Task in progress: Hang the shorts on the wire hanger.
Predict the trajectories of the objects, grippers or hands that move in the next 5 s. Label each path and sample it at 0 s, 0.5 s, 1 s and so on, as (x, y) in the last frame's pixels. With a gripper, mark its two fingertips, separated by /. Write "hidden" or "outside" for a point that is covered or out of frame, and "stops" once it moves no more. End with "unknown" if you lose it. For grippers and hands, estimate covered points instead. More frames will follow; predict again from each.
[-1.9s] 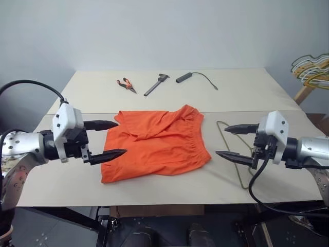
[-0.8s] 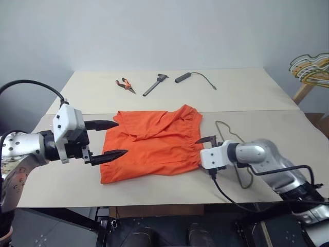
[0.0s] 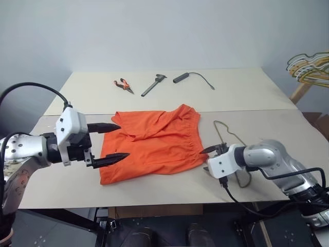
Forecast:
orange shorts: (151, 144) (151, 144) (149, 144) (149, 144) (150, 143) (153, 83) (151, 107) (138, 145) (135, 161) (138, 165) (141, 171)
olive green wire hanger: (237, 150) (236, 150) (235, 150) (234, 150) (232, 150) (228, 150) (212, 144) (221, 147) (222, 147) (225, 148) (227, 150)
left gripper: (121, 127)/(130, 154) (122, 127)/(131, 154) (115, 152)/(117, 179) (113, 156)/(115, 173) (112, 160)/(112, 167) (86, 66)/(88, 68) (121, 125)/(122, 128) (95, 181)/(95, 186) (101, 217)/(101, 222) (105, 184)/(97, 212) (124, 145)/(125, 175)
right gripper: (199, 153)/(203, 168) (199, 156)/(201, 160) (197, 153)/(199, 155) (197, 153)/(199, 155) (197, 152)/(198, 155) (214, 66)/(212, 69) (191, 104)/(191, 108) (188, 149)/(189, 152) (193, 163)/(194, 166) (202, 160)/(204, 180) (243, 146)/(229, 162)

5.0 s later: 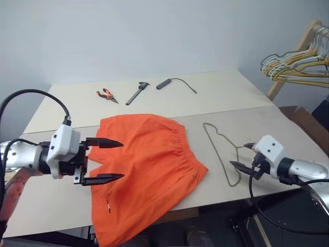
orange shorts: (141, 171) (141, 171) (141, 171) (140, 171) (136, 172) (132, 172) (130, 172) (129, 173) (132, 172) (135, 171) (136, 171)
olive green wire hanger: (227, 150) (228, 149) (228, 142) (216, 98) (196, 97) (179, 108) (170, 112) (161, 116) (167, 125) (169, 126) (191, 136)
left gripper: (124, 145)/(125, 175) (130, 146)/(130, 176) (130, 138)/(131, 167) (127, 117)/(134, 140) (134, 112)/(142, 131) (141, 117)/(149, 135) (136, 126)/(141, 137) (132, 134)/(134, 139) (136, 140)/(137, 143) (137, 139)/(138, 142) (128, 121)/(132, 139)
right gripper: (243, 146)/(229, 162) (238, 156)/(231, 167) (237, 157)/(235, 163) (234, 115)/(233, 118) (221, 104)/(220, 107) (209, 104)/(208, 108) (211, 105)/(207, 117) (213, 105)/(207, 127) (203, 117)/(201, 139) (198, 132)/(197, 139) (218, 153)/(217, 156)

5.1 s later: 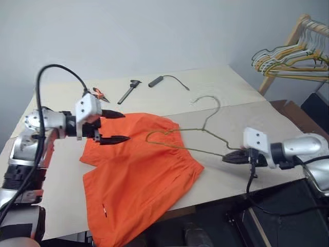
orange shorts: (136, 171) (136, 171) (141, 171) (142, 171) (143, 171) (143, 170) (142, 170) (140, 167) (134, 161) (127, 169) (124, 169)
olive green wire hanger: (196, 138) (222, 134) (222, 142) (224, 140) (216, 145) (204, 140) (196, 134) (187, 123) (163, 104) (147, 117) (148, 117)
left gripper: (125, 116)/(130, 138) (133, 123)/(136, 150) (131, 127)/(134, 153) (130, 128)/(134, 155) (130, 133)/(133, 160) (129, 133)/(132, 160) (128, 133)/(131, 161) (127, 132)/(131, 160) (115, 81)/(122, 111) (119, 110)/(116, 139) (119, 123)/(120, 126)
right gripper: (223, 157)/(222, 160) (232, 165)/(231, 167) (228, 171)/(228, 172) (232, 171)/(232, 172) (229, 175)/(228, 177) (215, 167)/(215, 169) (206, 160)/(206, 162) (197, 150)/(197, 151) (191, 127)/(190, 129) (182, 132)/(181, 134) (184, 132)/(183, 134)

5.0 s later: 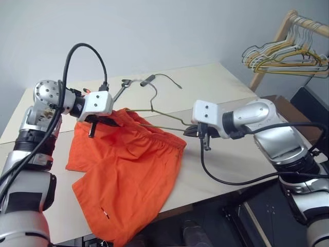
orange shorts: (124, 169) (125, 169) (126, 169) (129, 168) (144, 168) (149, 172) (154, 166) (157, 161) (156, 162) (153, 162) (151, 163)
olive green wire hanger: (148, 117) (148, 113) (149, 109) (146, 109) (138, 122) (139, 132) (146, 134) (148, 132) (145, 136) (147, 135) (148, 134)
left gripper: (119, 123)/(120, 126) (118, 126)/(119, 129) (119, 129)/(120, 131) (117, 129)/(118, 131) (109, 137)/(110, 139) (111, 145)/(111, 147) (112, 142)/(113, 144) (119, 143)/(119, 145) (114, 147)/(115, 149) (115, 143)/(116, 145) (116, 140)/(117, 142)
right gripper: (184, 132)/(183, 134) (188, 139)/(182, 147) (186, 146)/(173, 156) (179, 146)/(178, 148) (193, 140)/(193, 143) (197, 140)/(197, 143) (191, 136)/(190, 139) (195, 130)/(188, 145) (191, 123)/(185, 140) (171, 123)/(167, 134) (151, 123)/(149, 128)

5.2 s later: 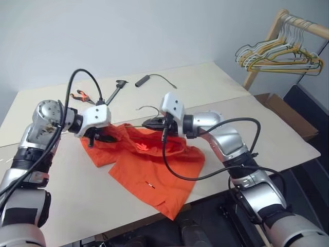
orange shorts: (150, 163) (150, 163) (150, 163) (151, 163) (153, 163) (156, 161) (158, 161) (160, 160) (159, 160) stops
olive green wire hanger: (149, 133) (151, 134) (154, 135) (157, 138) (160, 135) (162, 130) (162, 127) (161, 123) (158, 124) (153, 125) (153, 125)
left gripper: (117, 139)/(117, 141) (107, 123)/(108, 143) (102, 132)/(104, 141) (98, 133)/(98, 135) (98, 133)/(99, 135) (102, 132)/(103, 136) (118, 126)/(117, 139) (134, 119)/(131, 142) (131, 125)/(130, 139) (127, 132)/(127, 138) (126, 134)/(126, 137)
right gripper: (142, 123)/(142, 126) (146, 125)/(146, 127) (150, 125)/(149, 128) (154, 129)/(153, 131) (158, 126)/(157, 128) (159, 121)/(159, 123) (158, 117)/(158, 119) (157, 113)/(157, 115) (170, 110)/(167, 118) (186, 106)/(180, 122) (196, 118)/(190, 137)

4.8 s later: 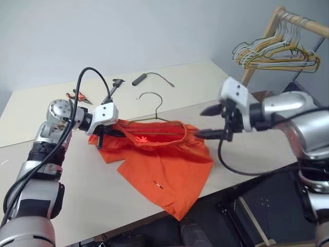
orange shorts: (158, 161) (157, 160) (156, 161) (163, 164) (200, 154) (243, 139) (287, 125) (298, 128) (303, 137) (306, 142) (298, 136)
olive green wire hanger: (153, 125) (153, 125) (152, 125) (168, 127) (216, 116) (270, 101) (325, 85) hidden hidden hidden hidden
left gripper: (125, 134)/(126, 137) (126, 134)/(126, 137) (123, 135)/(124, 137) (127, 113)/(131, 135) (138, 91)/(144, 111) (149, 70)/(161, 88) (160, 50)/(177, 65) (164, 52)/(181, 69) (164, 53)/(181, 72) (163, 55)/(180, 75) (154, 62)/(172, 81)
right gripper: (200, 114)/(193, 135) (189, 125)/(185, 140) (186, 136)/(185, 139) (195, 149)/(195, 151) (234, 139)/(234, 142) (278, 122)/(277, 125) (321, 105)/(320, 108) outside outside outside outside

